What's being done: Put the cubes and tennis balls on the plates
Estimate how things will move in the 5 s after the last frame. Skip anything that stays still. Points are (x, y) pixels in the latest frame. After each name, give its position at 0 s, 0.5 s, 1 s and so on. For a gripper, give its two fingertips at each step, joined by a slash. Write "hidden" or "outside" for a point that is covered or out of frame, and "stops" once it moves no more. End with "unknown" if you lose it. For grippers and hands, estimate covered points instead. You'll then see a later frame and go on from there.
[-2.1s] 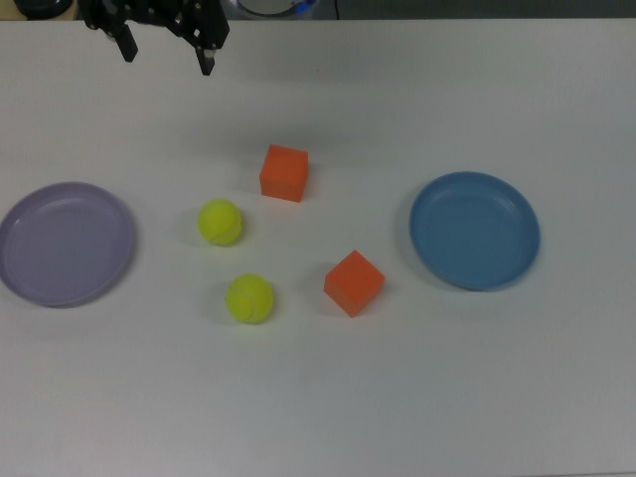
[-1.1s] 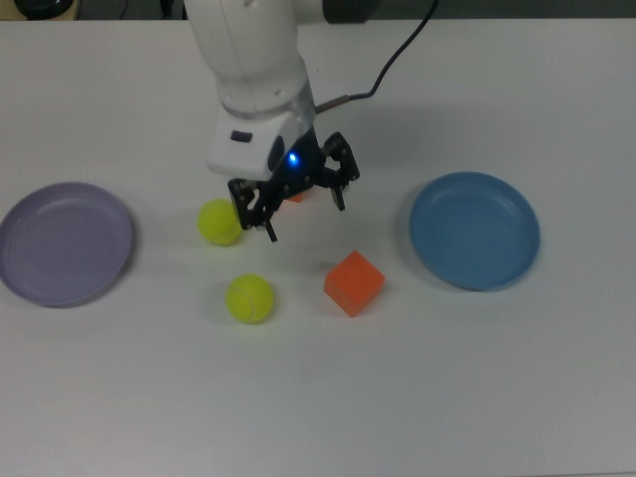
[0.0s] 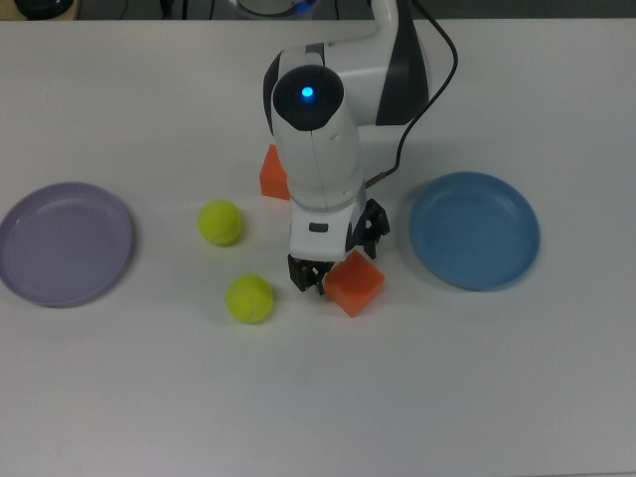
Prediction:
orange cube: (354, 283) (355, 285) (404, 268) (479, 228) (498, 213) (488, 215) (483, 218) stops
gripper: (323, 289)/(371, 256) (329, 291)/(366, 267) (378, 278)/(409, 254) (462, 231)/(488, 207) (476, 217)/(501, 194) (460, 208)/(509, 180) (328, 171)/(391, 180) (270, 160)/(325, 179) (262, 145)/(315, 164) (261, 152)/(313, 169) (258, 160)/(309, 177)

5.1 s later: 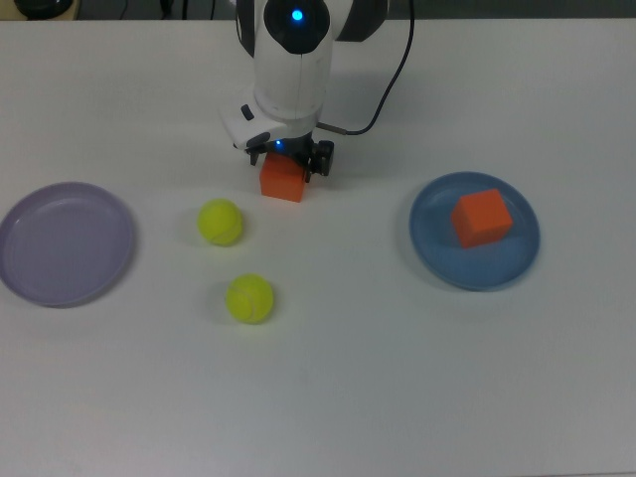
orange cube: (284, 173) (284, 185) (401, 170) (460, 183) (471, 192) (477, 193) (484, 192) (478, 193) (446, 214) stops
gripper: (258, 161)/(309, 177) (270, 177)/(307, 188) (378, 168)/(422, 171) (442, 183)/(484, 184) (450, 190)/(491, 190) (455, 183)/(516, 183) (468, 179)/(531, 183) (468, 179)/(534, 183) (404, 146)/(475, 159) (248, 182)/(308, 206) (201, 183)/(258, 203)

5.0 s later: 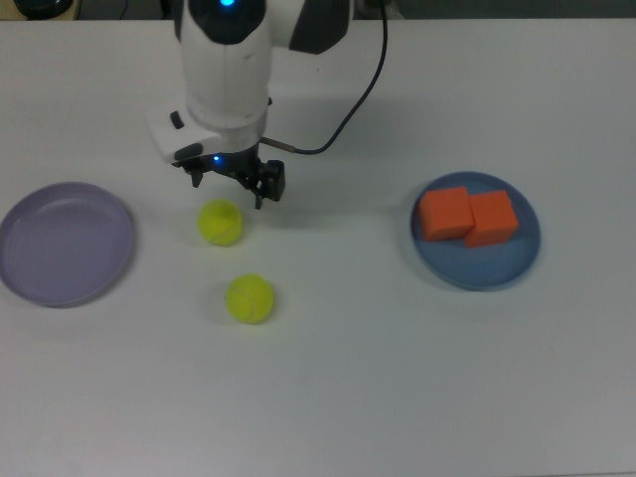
yellow tennis ball: (220, 222) (208, 224) (195, 229) (191, 230) (166, 228) (125, 228) (78, 233) (81, 251) stops
gripper: (201, 183)/(258, 203) (177, 191)/(232, 207) (187, 201)/(243, 213) (169, 210)/(224, 223) (173, 219)/(213, 230) (118, 218)/(158, 232) (73, 222)/(109, 239) (59, 233)/(106, 256) (124, 238)/(183, 256) (223, 271)/(281, 285) (222, 276)/(279, 291)

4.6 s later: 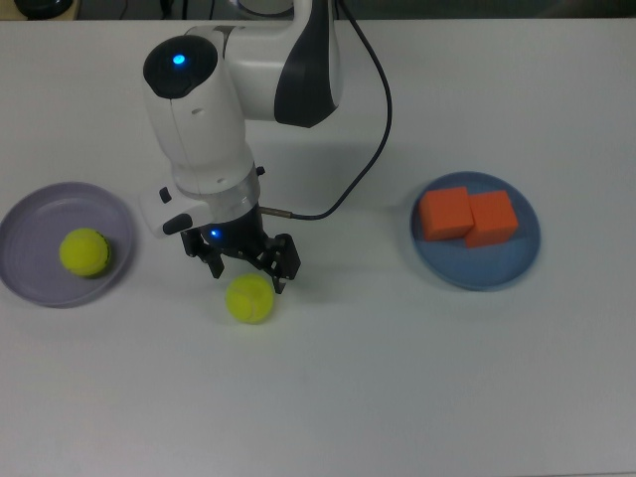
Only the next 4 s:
yellow tennis ball: (249, 298) (249, 298) (246, 300) (108, 265) (8, 240) (33, 255) (24, 258) stops
gripper: (223, 274)/(281, 288) (222, 280)/(278, 295) (232, 298)/(271, 309) (87, 265)/(124, 286) (5, 232)/(32, 258) (23, 240)/(59, 270) (74, 171)/(131, 193) (161, 108)/(231, 117) (179, 89)/(250, 96)

